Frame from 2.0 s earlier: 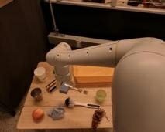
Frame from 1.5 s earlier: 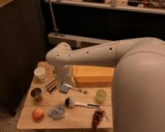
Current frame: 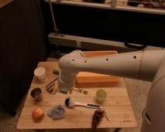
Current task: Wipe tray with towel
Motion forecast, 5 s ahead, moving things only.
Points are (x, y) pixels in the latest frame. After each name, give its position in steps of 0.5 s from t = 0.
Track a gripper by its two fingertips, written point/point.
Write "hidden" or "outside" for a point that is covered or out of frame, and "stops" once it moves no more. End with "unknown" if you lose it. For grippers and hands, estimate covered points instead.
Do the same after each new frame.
gray towel: (56, 113) (56, 113) (56, 113) (56, 114) (55, 114) (58, 106) (62, 87) (68, 67) (69, 65) (72, 63) (78, 64)
robot's right gripper: (53, 93)/(69, 91) (49, 102)/(66, 99) (45, 112)/(61, 106) (44, 115)/(60, 107) (50, 114)/(55, 111) (54, 106)/(55, 106) (60, 84)/(61, 84) (66, 63)/(67, 63) (66, 62)/(68, 62) (68, 60)/(69, 60) (77, 53)/(78, 53)

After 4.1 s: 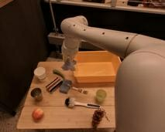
gray towel: (69, 65) (72, 62) (80, 64) (87, 66) (92, 68) (97, 70) (101, 69) (102, 67) (102, 66) (99, 67) (95, 68)
robot's right gripper: (66, 62)/(67, 62) (69, 58)/(70, 58) (79, 53)/(80, 53) (87, 60)/(88, 60) (89, 65)/(90, 65) (95, 67)/(96, 67) (101, 66)/(102, 66) (101, 62)/(102, 62) (101, 62)/(102, 62) (99, 62)/(99, 62) (96, 62)/(97, 62)

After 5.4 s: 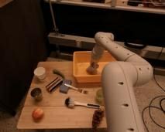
gray towel: (93, 68) (93, 72) (100, 73) (105, 71) (102, 67) (93, 70) (95, 73) (105, 73) (109, 68) (105, 66) (93, 68)
robot's right gripper: (91, 64)/(92, 65) (90, 68)/(91, 68) (98, 72)/(99, 72) (106, 67)/(107, 67) (100, 61)/(100, 62) (90, 66)/(91, 67) (92, 74)/(93, 74) (105, 72)/(106, 72) (109, 62)/(110, 62) (107, 62)/(108, 62) (92, 64)/(93, 64)

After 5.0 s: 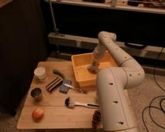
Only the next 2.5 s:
gray towel: (93, 68) (84, 72) (87, 76) (100, 76) (105, 74) (98, 72)
robot's right gripper: (92, 64)/(93, 64) (82, 68)/(83, 68) (87, 72)/(88, 73) (103, 74)/(104, 74) (109, 72)/(110, 73) (100, 68)/(100, 68)

